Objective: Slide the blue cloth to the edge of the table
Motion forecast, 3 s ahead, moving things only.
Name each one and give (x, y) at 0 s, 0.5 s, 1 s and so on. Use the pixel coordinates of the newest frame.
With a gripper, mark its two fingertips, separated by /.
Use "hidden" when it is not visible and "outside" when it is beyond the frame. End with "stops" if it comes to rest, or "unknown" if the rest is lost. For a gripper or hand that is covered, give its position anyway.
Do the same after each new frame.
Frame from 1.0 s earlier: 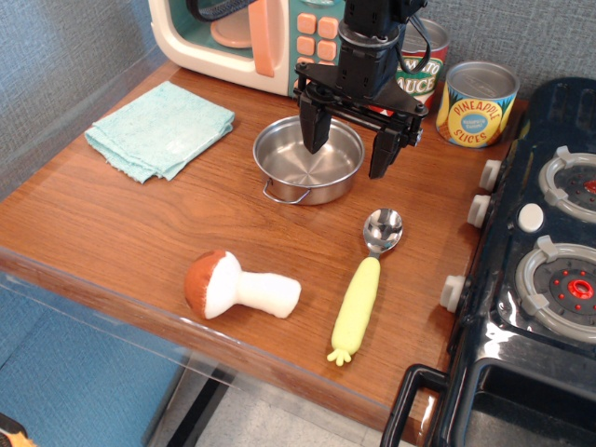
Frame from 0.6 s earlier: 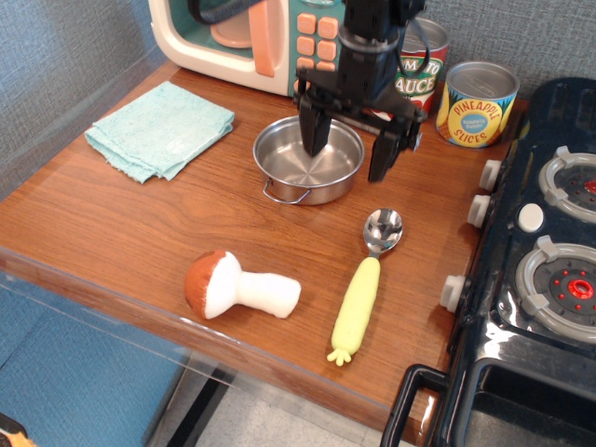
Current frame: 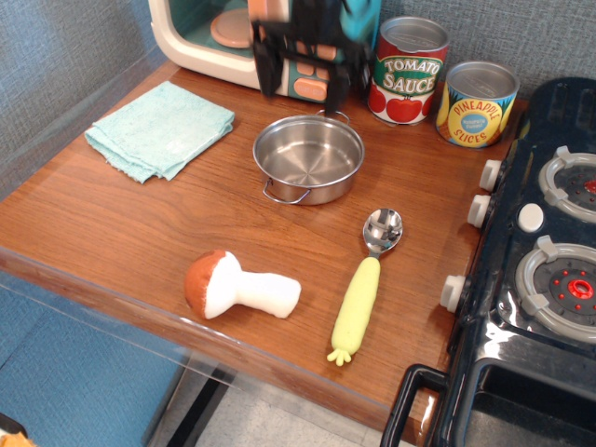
light blue folded cloth: (160, 130) (160, 130) (160, 130) (160, 130) (128, 186) (94, 220) (88, 227)
black robot gripper: (269, 96)/(332, 116) (181, 67)/(238, 81) (131, 92)/(185, 102) (131, 121)/(184, 127) (98, 174)/(155, 180) (52, 216)/(117, 219) (43, 157)/(114, 164)

